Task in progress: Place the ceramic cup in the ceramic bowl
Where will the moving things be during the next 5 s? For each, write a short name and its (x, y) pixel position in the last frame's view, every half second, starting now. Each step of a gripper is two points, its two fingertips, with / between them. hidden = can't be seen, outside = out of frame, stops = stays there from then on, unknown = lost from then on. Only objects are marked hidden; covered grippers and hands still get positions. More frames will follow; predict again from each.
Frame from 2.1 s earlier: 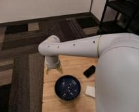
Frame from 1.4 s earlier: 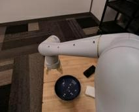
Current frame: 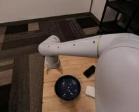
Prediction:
robot's right gripper: (49, 73)/(63, 72) (49, 73)/(63, 72) (49, 73)/(63, 72) (49, 73)/(63, 72) (49, 73)/(63, 72) (49, 73)/(63, 72) (50, 71)/(63, 70) (58, 69)/(71, 67) (69, 66)/(82, 64) (69, 66)/(81, 64) (70, 65)/(83, 63)

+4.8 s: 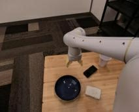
white cup: (105, 59) (105, 59) (105, 59) (105, 59) (105, 59) (105, 59) (105, 59) (105, 59) (105, 59) (107, 58) (101, 57)
robot's right gripper: (69, 66)/(82, 64) (74, 63)/(87, 60) (81, 64)/(92, 58) (86, 62)/(96, 56) (86, 62)/(96, 56) (87, 61)/(98, 55) (92, 60)/(102, 53) (94, 59)/(104, 53) (95, 60)/(104, 55) (101, 59)/(103, 58) (97, 57)/(98, 56)

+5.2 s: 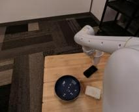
white cup: (98, 57) (86, 59) (79, 61) (78, 62) (69, 65) (67, 72) (68, 77) (69, 81) (67, 83) stops
robot's right gripper: (93, 57)/(93, 56) (80, 61)/(80, 60) (76, 63)/(76, 62) (75, 63)/(75, 62) (65, 65)/(65, 64) (66, 74)/(66, 73) (66, 80)/(66, 79) (69, 82)/(69, 81) (67, 84)/(67, 82) (66, 86)/(66, 82) (66, 86)/(66, 82)

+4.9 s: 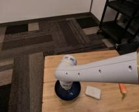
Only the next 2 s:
robot's right gripper: (66, 86)/(66, 82) (65, 85)/(65, 81) (64, 84)/(64, 82) (65, 88)/(64, 80) (65, 94)/(65, 76)

